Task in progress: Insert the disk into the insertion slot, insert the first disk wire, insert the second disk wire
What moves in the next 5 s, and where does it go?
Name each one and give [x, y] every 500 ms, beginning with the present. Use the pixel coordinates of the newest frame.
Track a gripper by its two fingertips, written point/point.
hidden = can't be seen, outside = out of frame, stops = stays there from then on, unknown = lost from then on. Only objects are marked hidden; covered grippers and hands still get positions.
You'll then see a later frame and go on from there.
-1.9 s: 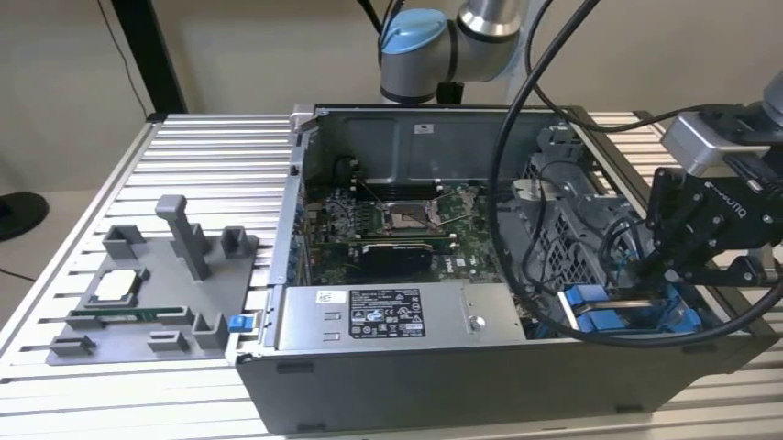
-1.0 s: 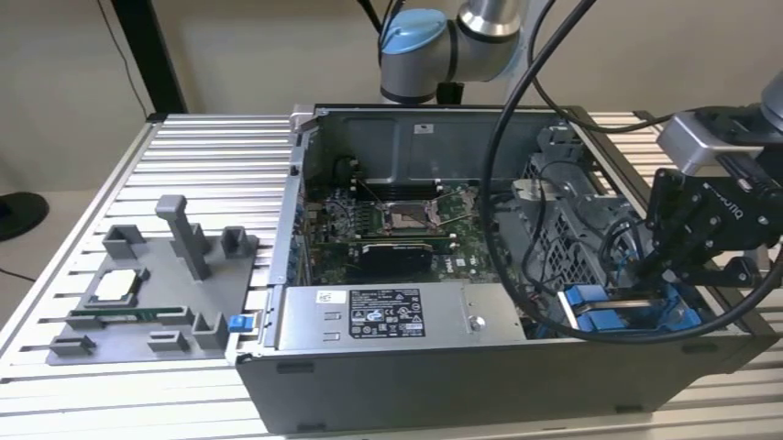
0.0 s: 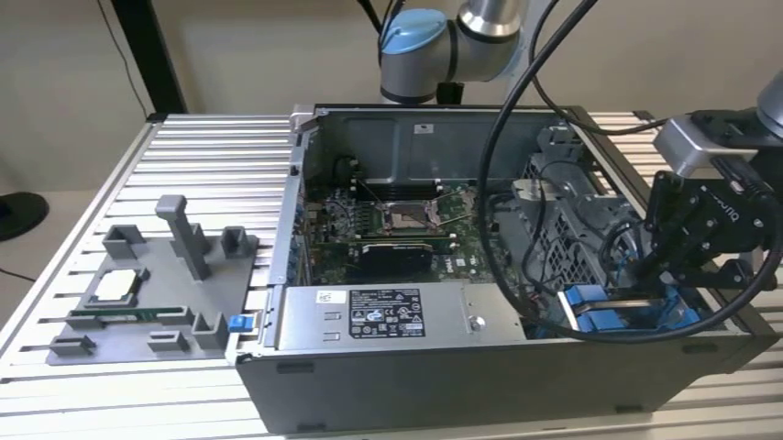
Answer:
gripper: [645, 282]/[645, 282] [644, 283]/[644, 283] [643, 284]/[643, 284] [643, 284]/[643, 284] [643, 284]/[643, 284] [642, 285]/[642, 285] [643, 284]/[643, 284] [649, 276]/[649, 276] [657, 266]/[657, 266] [664, 257]/[664, 257] [665, 255]/[665, 255]

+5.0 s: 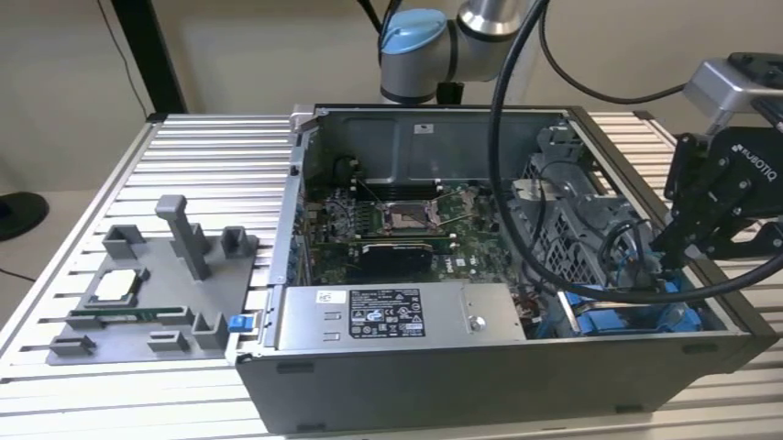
gripper: [665, 255]/[665, 255] [665, 255]/[665, 255] [652, 212]/[700, 286] [655, 212]/[703, 286] [659, 211]/[708, 285] [664, 211]/[714, 285] stops

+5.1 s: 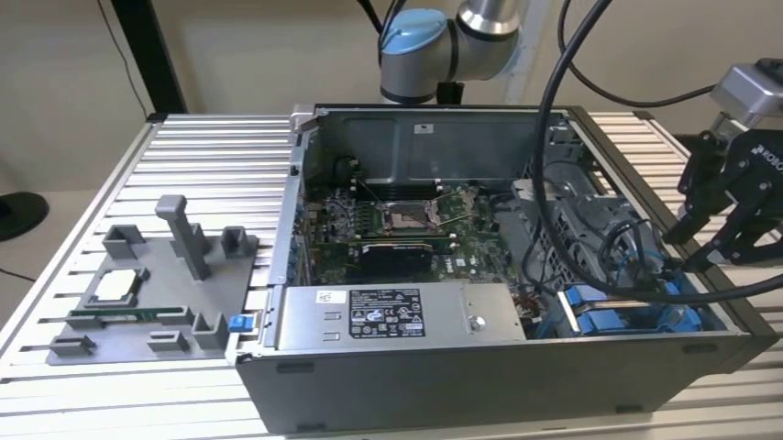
gripper: [667, 213]/[716, 284] [667, 217]/[714, 288] [664, 217]/[710, 289] [663, 217]/[709, 288] [664, 217]/[709, 289] [666, 218]/[711, 290] [666, 218]/[711, 290] [664, 219]/[710, 292] [668, 235]/[697, 281] [675, 261]/[675, 261] [674, 261]/[674, 261]

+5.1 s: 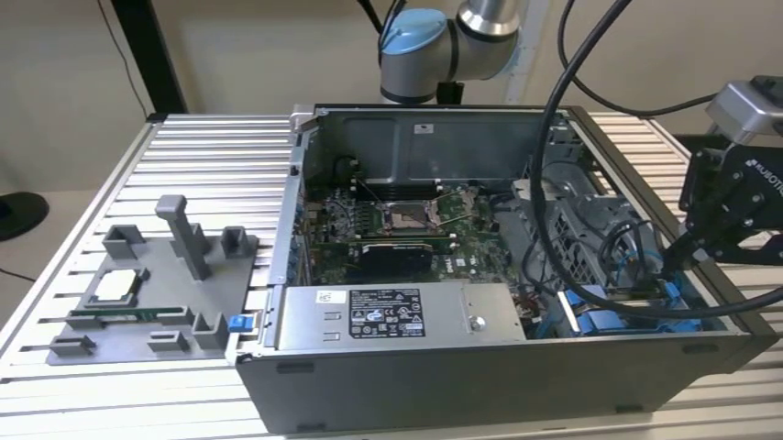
disk data cable with blue connector: [636, 244] [636, 241] [635, 238] [633, 235] [630, 233] [626, 231] [621, 229] [616, 228] [609, 229] [601, 231] [602, 234]
gripper: [674, 261]/[674, 261] [673, 257]/[673, 257] [674, 252]/[674, 252] [672, 249]/[672, 249] [669, 247]/[669, 247] [665, 244]/[665, 244] [661, 241]/[661, 241] [648, 243]/[648, 243] [631, 244]/[631, 244] stops

